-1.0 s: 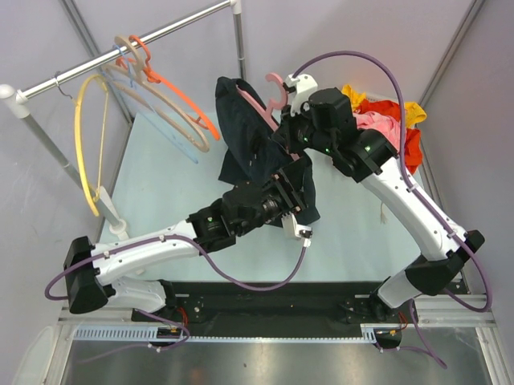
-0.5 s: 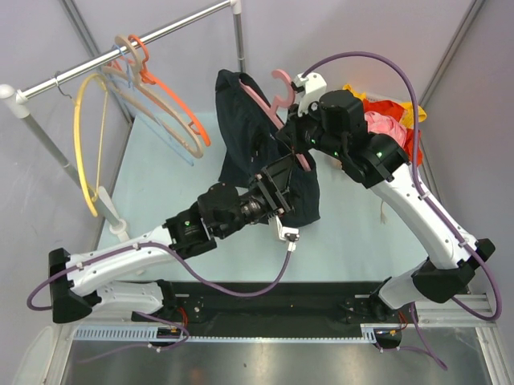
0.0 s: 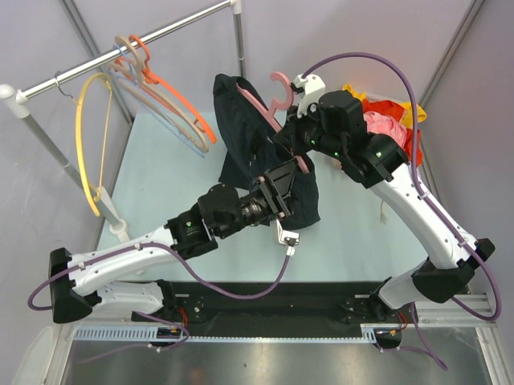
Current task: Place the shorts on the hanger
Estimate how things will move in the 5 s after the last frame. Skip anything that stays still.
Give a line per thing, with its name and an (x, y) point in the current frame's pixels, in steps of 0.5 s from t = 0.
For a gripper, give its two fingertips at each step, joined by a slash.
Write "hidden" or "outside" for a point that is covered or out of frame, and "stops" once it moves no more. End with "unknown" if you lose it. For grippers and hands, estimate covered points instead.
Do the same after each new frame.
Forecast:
dark shorts: (263, 153) (263, 153) (265, 153) (262, 157) (253, 129) (245, 104) (251, 110) stops
pink hanger: (275, 119) (274, 116) (275, 112) (261, 107) (244, 61) (229, 28) (231, 34) (228, 37) stops
robot's left gripper: (298, 162)/(293, 167) (304, 163)/(299, 168) (306, 157)/(304, 159) (297, 147)/(295, 148) (286, 94)/(284, 97) (272, 57)/(271, 60) (270, 57)/(269, 61) (269, 57)/(264, 72) (263, 75)/(256, 93) (287, 119)/(285, 153) (260, 202)/(262, 235)
robot's right gripper: (277, 136)/(277, 136) (275, 138)/(275, 138) (279, 134)/(279, 134) (274, 116)/(293, 110) (314, 82)/(346, 80) (331, 81)/(363, 79) (330, 84)/(362, 82) (328, 85)/(360, 83) (327, 90)/(358, 87) (334, 134)/(365, 123) (343, 199)/(369, 180)

